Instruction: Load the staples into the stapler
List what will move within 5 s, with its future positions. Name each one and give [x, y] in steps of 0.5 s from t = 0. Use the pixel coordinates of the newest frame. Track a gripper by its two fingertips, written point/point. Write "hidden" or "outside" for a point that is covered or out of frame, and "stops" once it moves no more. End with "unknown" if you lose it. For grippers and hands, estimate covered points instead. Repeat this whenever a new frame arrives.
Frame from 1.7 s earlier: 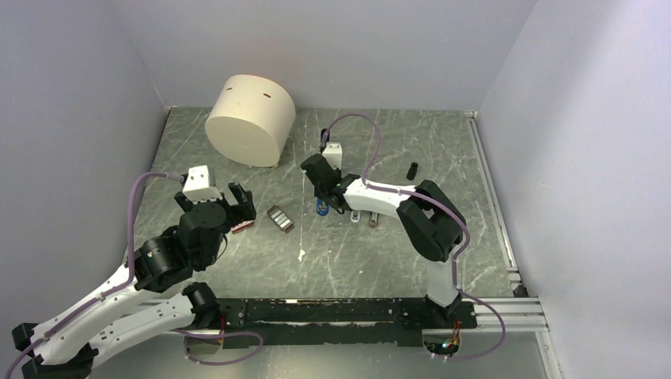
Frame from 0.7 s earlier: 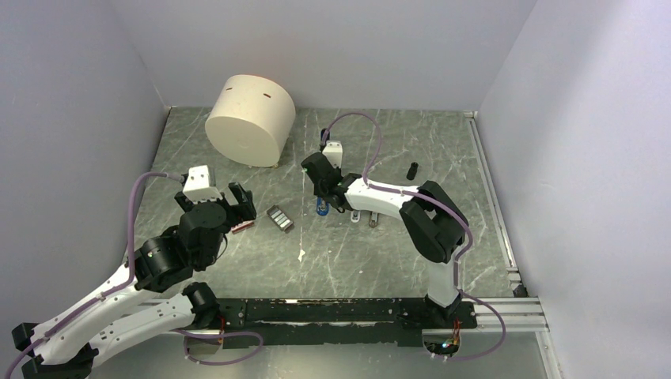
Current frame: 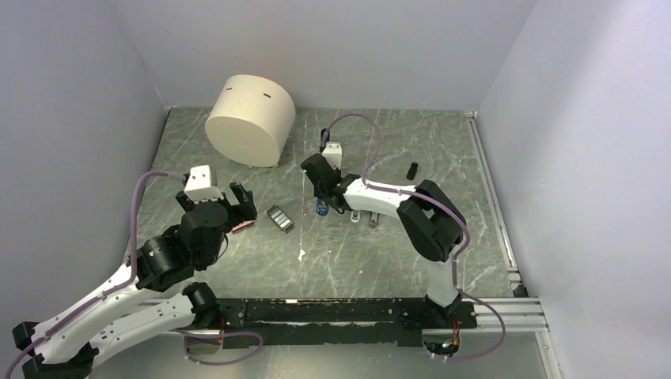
robot's left gripper: [217, 197]/[250, 191] [217, 197]/[250, 191] [219, 196]/[252, 191] [237, 194]/[270, 194] [257, 195]/[289, 202] [278, 208]/[295, 209] [306, 218]/[314, 217] [312, 217]/[319, 216] [317, 215]/[323, 214] [319, 210]/[323, 209] [321, 209]/[323, 209]
robot's right gripper: [322, 186]/[325, 186] [322, 187]/[326, 187] [317, 183]/[331, 183] [316, 143]/[340, 144] [320, 131]/[337, 132] [320, 132]/[327, 132] [322, 134]/[329, 134] [322, 136]/[329, 136] [321, 136]/[329, 136] [320, 137]/[328, 137] [319, 142]/[327, 142]

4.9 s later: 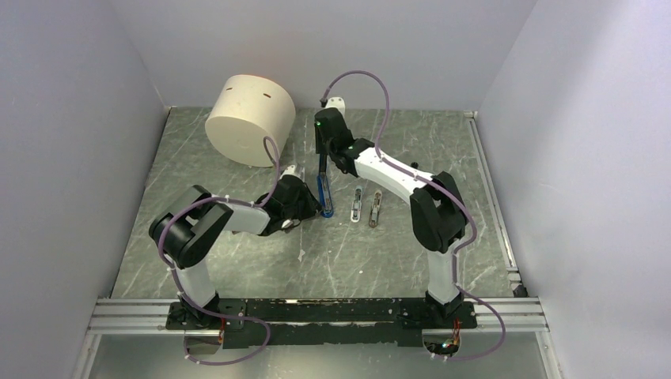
large blue stapler: [325, 181] [325, 186] [325, 190] [325, 193] [325, 195] [325, 195] [324, 195] hidden hidden [325, 194] [325, 194]
robot's left gripper: [321, 209]/[323, 209] [321, 210]/[323, 209] [321, 210]/[323, 209] [321, 210]/[324, 209] [321, 210]/[324, 209] [321, 210]/[323, 209] [318, 212]/[321, 210] [311, 216]/[316, 214] [287, 193]/[297, 191] [273, 194]/[285, 192] [272, 202]/[284, 200]
robot's right gripper: [319, 142]/[327, 141] [319, 151]/[327, 150] [324, 162]/[332, 161] [325, 174]/[332, 173] [325, 181]/[332, 180] [325, 192]/[333, 190] [327, 202]/[334, 201] [327, 206]/[334, 205] [315, 201]/[333, 197] [312, 198]/[329, 193] [324, 201]/[331, 199]

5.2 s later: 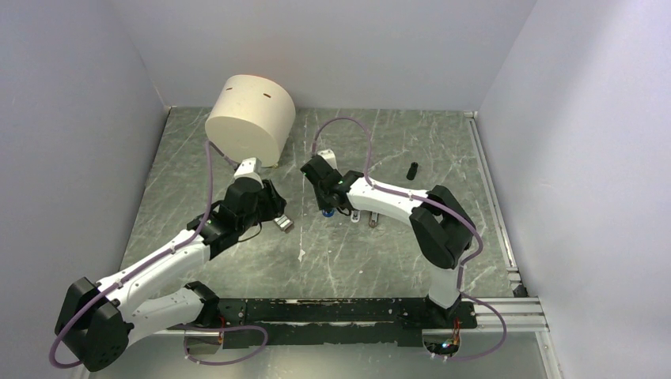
small light blue stapler: [356, 204] [356, 204] [356, 204] [356, 204] [356, 204] [356, 206] [353, 215] [349, 223] [345, 227] stops
robot's left gripper: [272, 203]/[284, 201] [272, 206]/[285, 204] [272, 203]/[285, 201] [274, 206]/[297, 207] [282, 214]/[303, 218] [285, 221]/[306, 223] [300, 236]/[314, 235] [330, 242]/[335, 242] [338, 239]/[341, 239] stops
robot's right gripper: [325, 202]/[331, 201] [324, 201]/[330, 200] [322, 188]/[336, 186] [361, 188]/[385, 190] [352, 182]/[369, 183] [354, 189]/[362, 190] [353, 195]/[359, 196] [347, 207]/[353, 207] [343, 210]/[349, 210] [343, 211]/[349, 211] [343, 216]/[349, 216]

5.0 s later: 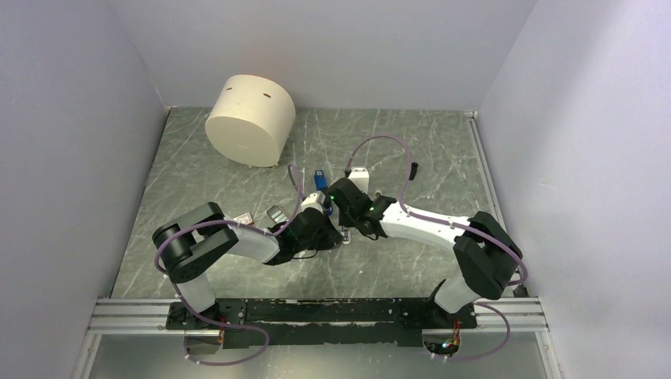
small light blue stapler: [346, 230] [346, 232] [346, 233] hidden hidden hidden hidden hidden [339, 210] stops
robot's left gripper: [341, 239]/[343, 238] [341, 239]/[343, 238] [341, 239]/[343, 238] [339, 240]/[341, 239] [331, 242]/[335, 241] [323, 238]/[327, 237] [321, 239]/[325, 239] [318, 236]/[322, 235] [316, 236]/[320, 235] [314, 230]/[322, 229] [315, 232]/[333, 232]
robot's right gripper: [343, 217]/[349, 216] [344, 221]/[350, 221] [344, 225]/[350, 225] [345, 237]/[351, 236] [342, 236]/[355, 235] [346, 238]/[354, 237] [346, 239]/[352, 238] [341, 220]/[348, 219] [334, 202]/[345, 202] [357, 175]/[380, 178] [374, 183]/[391, 185]

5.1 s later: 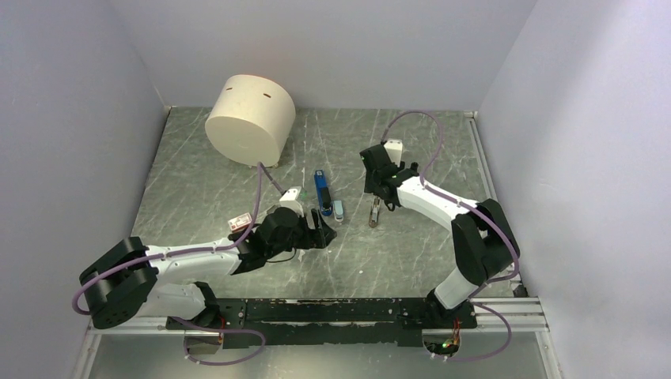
small beige stapler: [375, 208] [375, 208] [372, 215] [364, 227] [360, 234] stops
robot's left gripper: [314, 232]/[335, 233] [315, 233]/[337, 234] [315, 235]/[338, 235] [323, 239]/[342, 239] [347, 247]/[353, 247] [356, 249]/[359, 248] [352, 247]/[355, 247] [350, 251]/[353, 252] [354, 253]/[356, 253] stops
robot's right gripper: [374, 185]/[390, 187] [373, 192]/[381, 193] [374, 192]/[380, 193] [365, 205]/[371, 206] [358, 219]/[364, 219] stops

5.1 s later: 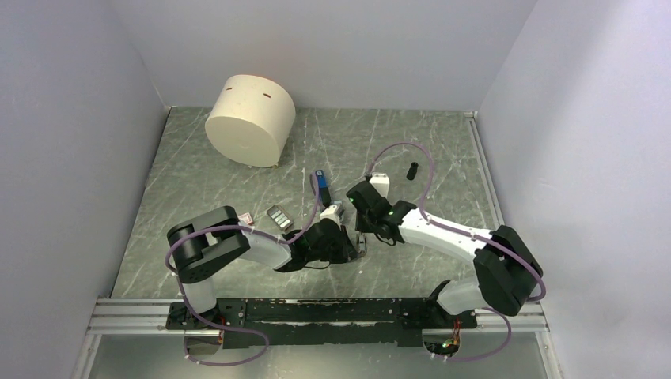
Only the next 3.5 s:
robot's left gripper: [357, 254]/[358, 254] [357, 254]/[358, 254] [357, 254]/[358, 254] [357, 254]/[358, 254] [345, 248]/[348, 248] [338, 247]/[341, 247] [326, 239]/[331, 239] [260, 205]/[289, 205]
robot's right gripper: [359, 223]/[366, 224] [359, 227]/[366, 227] [360, 233]/[366, 233] [360, 247]/[366, 247] [359, 249]/[366, 249] [359, 249]/[366, 249] [357, 245]/[379, 244] [378, 204]/[411, 208]

